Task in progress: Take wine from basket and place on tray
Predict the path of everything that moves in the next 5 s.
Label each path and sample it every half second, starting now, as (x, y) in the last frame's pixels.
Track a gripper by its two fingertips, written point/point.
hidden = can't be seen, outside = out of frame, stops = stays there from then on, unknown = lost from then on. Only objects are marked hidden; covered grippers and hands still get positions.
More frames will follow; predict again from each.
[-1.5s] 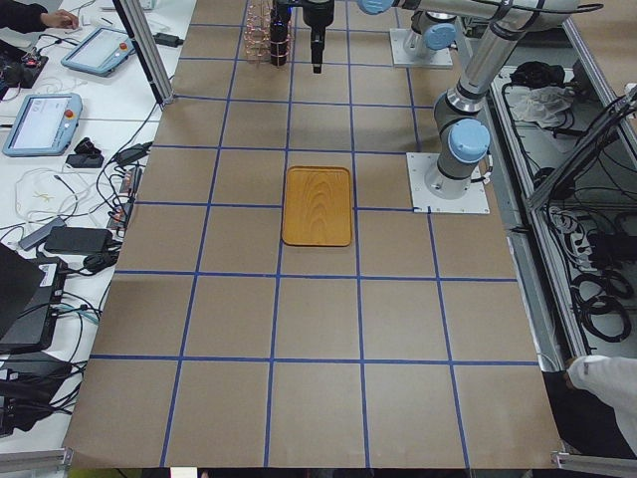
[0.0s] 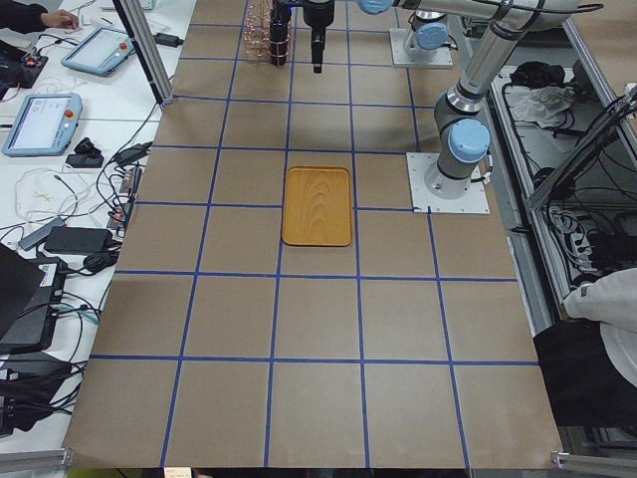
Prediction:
robot's right gripper: outside outside outside outside (280, 0)/outside outside outside outside outside (310, 33)/(311, 28) (307, 59)/(310, 53)

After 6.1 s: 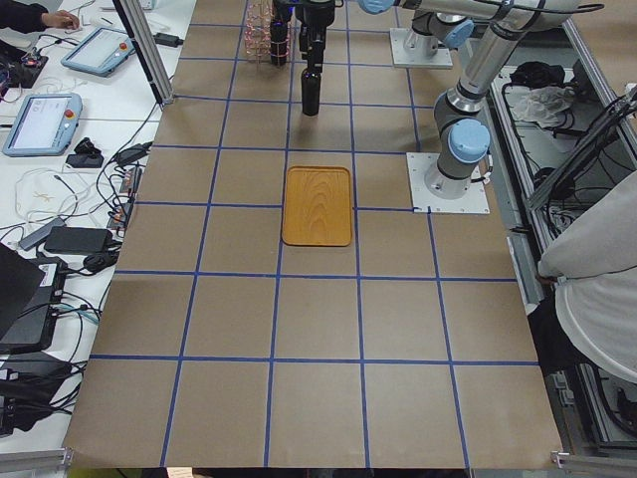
dark wine bottle: (311, 89) (311, 89) (311, 89) (311, 89) (311, 89) (311, 89) (311, 89) (311, 89) (310, 90) (305, 98) (301, 106)
robot's left gripper: (318, 73)/(320, 52) (318, 73)/(320, 53) (318, 73)/(320, 53) (318, 73)/(320, 53) (318, 74)/(318, 53) (308, 66)/(305, 47) (309, 55)/(306, 36) (313, 64)/(311, 46) (314, 66)/(313, 56) (310, 64)/(310, 58) (304, 80)/(305, 73)
robot's right gripper: (299, 45)/(303, 31) outside outside outside stops

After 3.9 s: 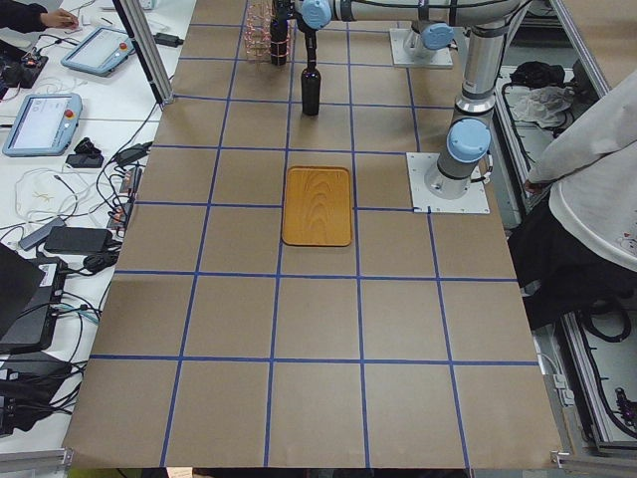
dark wine bottle: (311, 89) (306, 97) (302, 105) (305, 125) (316, 158) (327, 190) (329, 193) stops
robot's left gripper: (314, 67)/(313, 54) (312, 63)/(312, 57) (305, 75)/(305, 68) (307, 102)/(308, 94) (316, 149)/(318, 140) (331, 177)/(332, 167) (333, 182)/(335, 168) (327, 184)/(330, 157) (311, 134)/(310, 109) (309, 74)/(304, 54) (313, 62)/(309, 43)

